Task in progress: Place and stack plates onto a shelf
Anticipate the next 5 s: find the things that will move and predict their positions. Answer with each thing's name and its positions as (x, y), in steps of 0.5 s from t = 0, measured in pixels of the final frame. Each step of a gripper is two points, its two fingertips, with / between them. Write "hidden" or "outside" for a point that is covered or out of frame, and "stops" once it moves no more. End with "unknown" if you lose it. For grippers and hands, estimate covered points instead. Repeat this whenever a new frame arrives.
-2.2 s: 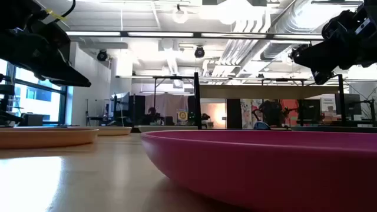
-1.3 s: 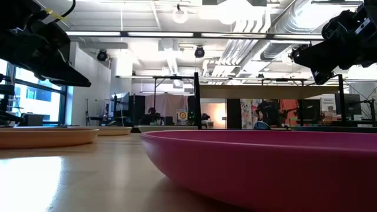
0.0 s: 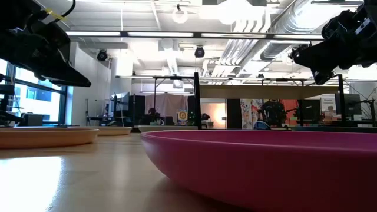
robot's left gripper: (90, 84)/(88, 81) (92, 80)/(92, 74) (103, 43)/(102, 34) (99, 28)/(99, 18) (90, 3)/outside outside outside outside outside outside outside
robot's right gripper: (299, 56)/(296, 61) (299, 56)/(296, 61) (299, 55)/(296, 59) (297, 52)/(294, 58) (298, 11)/(295, 18) outside outside outside/(264, 4) (297, 26)/(305, 33) (333, 85)/(340, 86) (335, 116)/(340, 115)

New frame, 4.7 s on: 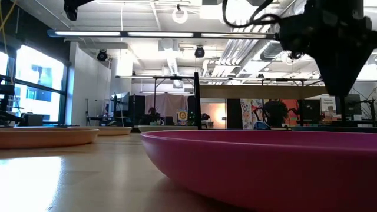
dark blue plate: (350, 134) (350, 134) (350, 134) (350, 134) (350, 134) (356, 132) (342, 114) (303, 71) (269, 56) (265, 58) (282, 63)
robot's left gripper: outside outside outside outside outside outside outside outside outside (106, 3)/outside (104, 11)/(106, 4)
robot's right gripper: (334, 99)/(340, 99) (336, 122)/(341, 120) (333, 125)/(338, 122) (320, 125)/(324, 122) (330, 141)/(334, 137) (348, 139)/(348, 139) (324, 105)/(324, 105) (281, 45)/(281, 45) (245, 41)/(245, 41) (247, 49)/(247, 49) (275, 55)/(275, 55)

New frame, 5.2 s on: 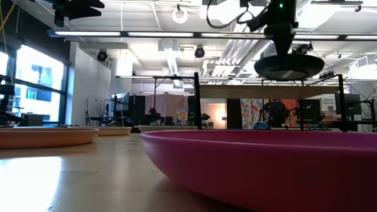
dark blue plate: (289, 67) (280, 75) (287, 79) stops
robot's left gripper: (103, 13)/(105, 7) (102, 14)/(105, 7) (102, 14)/(105, 7) (101, 14)/(104, 8) (101, 14)/(104, 8) (102, 14)/(105, 8) (108, 19)/(109, 10) (99, 19)/(94, 3) (61, 21)/(45, 0) (19, 72)/outside outside
robot's right gripper: (282, 63)/(282, 63) (275, 70)/(275, 70) (279, 78)/(279, 78) (281, 79)/(281, 79) (280, 79)/(281, 79) (277, 69)/(278, 70) (272, 55)/(275, 58) (264, 40)/(268, 45) (274, 23)/(280, 28) (286, 30)/(292, 35) (286, 34)/(291, 38)

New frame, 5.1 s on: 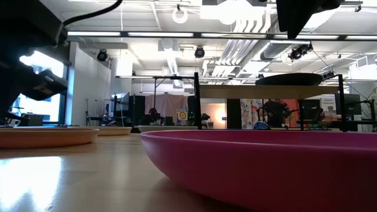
peach plate: hidden hidden hidden hidden (37, 83) (145, 59) (164, 64) (178, 62) (181, 66) (184, 68) (189, 68)
robot's left gripper: outside outside outside outside (81, 84)/(81, 84) (149, 67)/(150, 67) (157, 69)/(157, 69) (163, 68)/(163, 68) (165, 70)/(165, 70) (169, 68)/(169, 68) (169, 69)/(169, 69)
robot's right gripper: (286, 34)/(291, 38) (286, 34)/(291, 38) (284, 33)/(290, 38) (277, 29)/(284, 35) (270, 29)/(277, 35) (264, 32)/(270, 37) (252, 41)/(257, 45) (242, 51)/(246, 54) (236, 56)/(243, 60) (225, 63)/(234, 68) (228, 67)/(228, 67)

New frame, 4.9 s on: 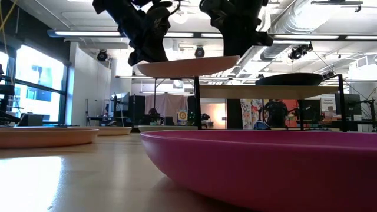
peach plate: (188, 67) (193, 76) (212, 76) (244, 59) (263, 55) (277, 65) (283, 66) (287, 68) (289, 71) (289, 73) (289, 78)
robot's left gripper: (169, 69)/(169, 69) (169, 69)/(170, 66) (168, 69)/(172, 63) (178, 62)/(181, 55) (177, 64)/(180, 58) (173, 67)/(176, 62) (171, 64)/(174, 61) (168, 66)/(171, 63) stops
robot's right gripper: (228, 67)/(229, 67) (228, 67)/(228, 67) (241, 67)/(241, 67) (267, 49)/(267, 49) (285, 47)/(285, 47) (303, 59)/(303, 59) (312, 59)/(312, 59) (315, 62)/(315, 62) (314, 65)/(314, 65) (314, 66)/(314, 66) (312, 67)/(318, 67)

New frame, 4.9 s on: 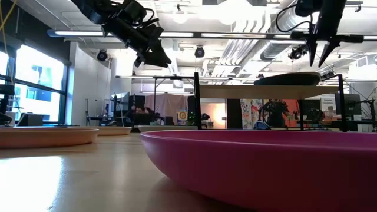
magenta plate: (283, 170) (283, 170) (283, 170) (283, 170) (283, 170) (283, 170) (283, 170) (283, 170) (284, 169) (288, 167) (310, 136)
robot's left gripper: (168, 66)/(171, 63) (168, 66)/(171, 63) (170, 67)/(173, 64) (175, 66)/(177, 61) (153, 76)/(153, 71) (129, 72)/(126, 64) (111, 63)/(106, 53) (102, 60)/(97, 50) (105, 61)/(101, 51) stops
robot's right gripper: (312, 66)/(317, 67) (304, 64)/(309, 66) (299, 53)/(304, 56) (295, 45)/(300, 48) (289, 44)/(294, 49) (306, 67)/(311, 71) (324, 97)/(329, 101) (333, 127)/(337, 129) (338, 150)/(342, 151) (352, 147)/(353, 147) (336, 93)/(336, 93)

